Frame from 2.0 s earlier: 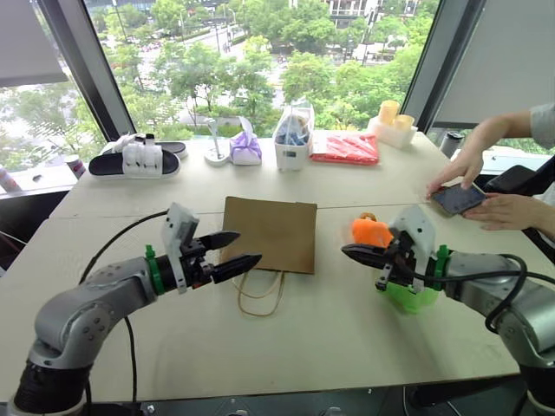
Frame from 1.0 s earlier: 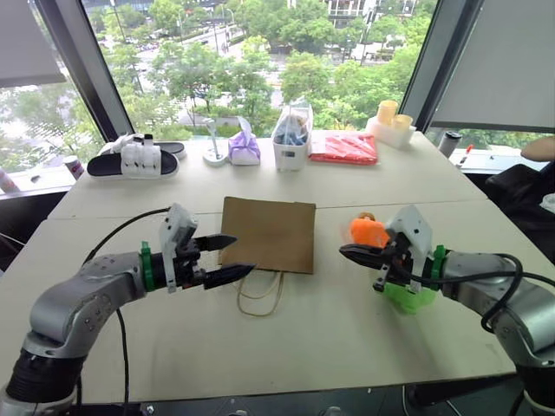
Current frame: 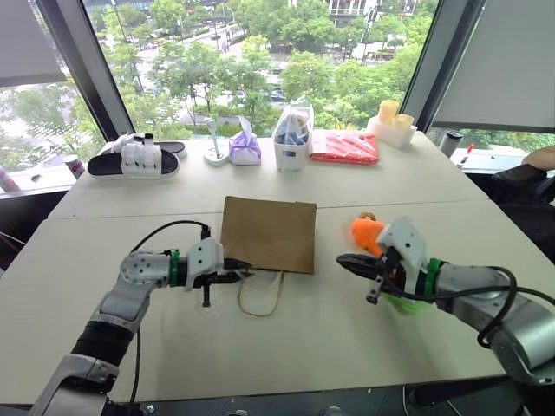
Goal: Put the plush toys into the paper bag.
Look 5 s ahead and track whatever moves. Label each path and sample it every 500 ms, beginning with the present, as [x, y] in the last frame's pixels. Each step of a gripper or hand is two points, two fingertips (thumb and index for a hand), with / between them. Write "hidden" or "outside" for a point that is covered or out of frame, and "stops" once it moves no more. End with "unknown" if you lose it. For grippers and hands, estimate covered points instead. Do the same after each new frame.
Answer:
brown paper bag: [268, 237] [273, 235] [275, 233] [271, 230] [276, 228] [278, 231] [278, 232] [275, 238] [273, 244] stops
green plush toy: [404, 285] [404, 285] [404, 285] [404, 285] [404, 285] [405, 283] [398, 275] [349, 265] [299, 255] [272, 251] [272, 251]
dark smartphone: hidden [550, 118] [552, 120] [553, 120] hidden hidden hidden hidden hidden [553, 128] [552, 132]
left gripper: [251, 265]/[248, 275] [270, 235]/[270, 239] [271, 198]/[272, 201] [266, 167]/[266, 171] [273, 187]/[274, 190] [278, 191]/[279, 194] [278, 191]/[279, 193] [283, 192]/[284, 194] [288, 193]/[289, 195] [286, 195]/[287, 198] [284, 196]/[285, 199]
right gripper: [336, 260]/[338, 257] [284, 255]/[287, 252] [268, 243]/[271, 241] [279, 251]/[282, 249] [339, 248]/[348, 240] [381, 295]/[407, 277] [386, 275]/[404, 263] [337, 265]/[354, 251] [287, 254]/[304, 239] [304, 236]/[331, 208] [350, 237]/[371, 220]
hand on the right: outside [546, 125]/[553, 134] [548, 130]/[553, 138] [550, 131]/[553, 140] outside outside outside outside outside outside [550, 142]/[553, 148]

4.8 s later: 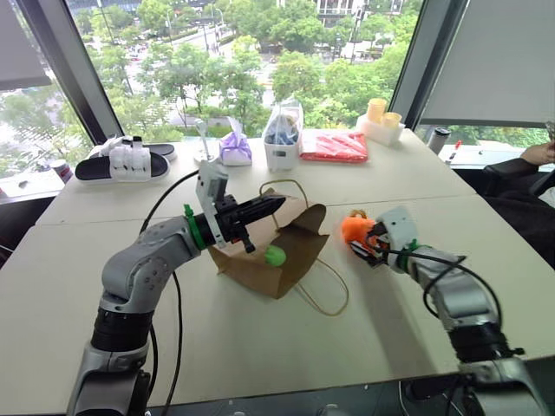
brown paper bag: [272, 245] [272, 245] [272, 244] [271, 242] [272, 242] [276, 237] [283, 228] [290, 218] stops
green plush toy: [272, 251] [272, 251] [273, 250] [274, 247] [275, 248] [278, 246] [281, 238] [284, 230] hidden hidden hidden
orange plush toy: [360, 231] [361, 224] [328, 239] [298, 237] [287, 233] [288, 230] [293, 222] [298, 213] hidden [293, 224] [293, 224]
left gripper: [284, 197]/[285, 199] [283, 195]/[284, 198] [284, 193]/[285, 195] [288, 191]/[289, 194] [288, 192]/[289, 194] [282, 186]/[284, 188] [275, 174]/[276, 177] [267, 163]/[269, 166] [258, 177]/[268, 181] [239, 189]/[257, 199] [239, 212]/[260, 228]
right gripper: [349, 243]/[374, 222] [352, 230]/[367, 218] [321, 244]/[337, 233] [287, 243]/[302, 231] [297, 244]/[320, 225] [317, 235]/[339, 216] [323, 210]/[335, 199] [330, 185]/[332, 182] [324, 185]/[335, 177] [347, 162]/[376, 151] [331, 185]/[356, 177]

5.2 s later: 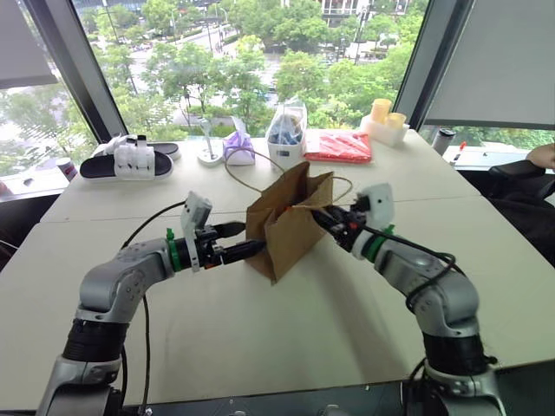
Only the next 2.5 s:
brown paper bag: [288, 222] [288, 221] [298, 224] [313, 237] [309, 236] [305, 234]
left gripper: [246, 225]/[266, 244] [265, 228]/[286, 244] [277, 229]/[286, 231] [283, 231]/[286, 235] [260, 226]/[266, 241] [242, 222]/[250, 246]
right gripper: [310, 211]/[325, 205] [298, 211]/[309, 208] [317, 218]/[321, 216] [424, 228]/[428, 226] [400, 236]/[403, 234] [381, 243]/[384, 240]

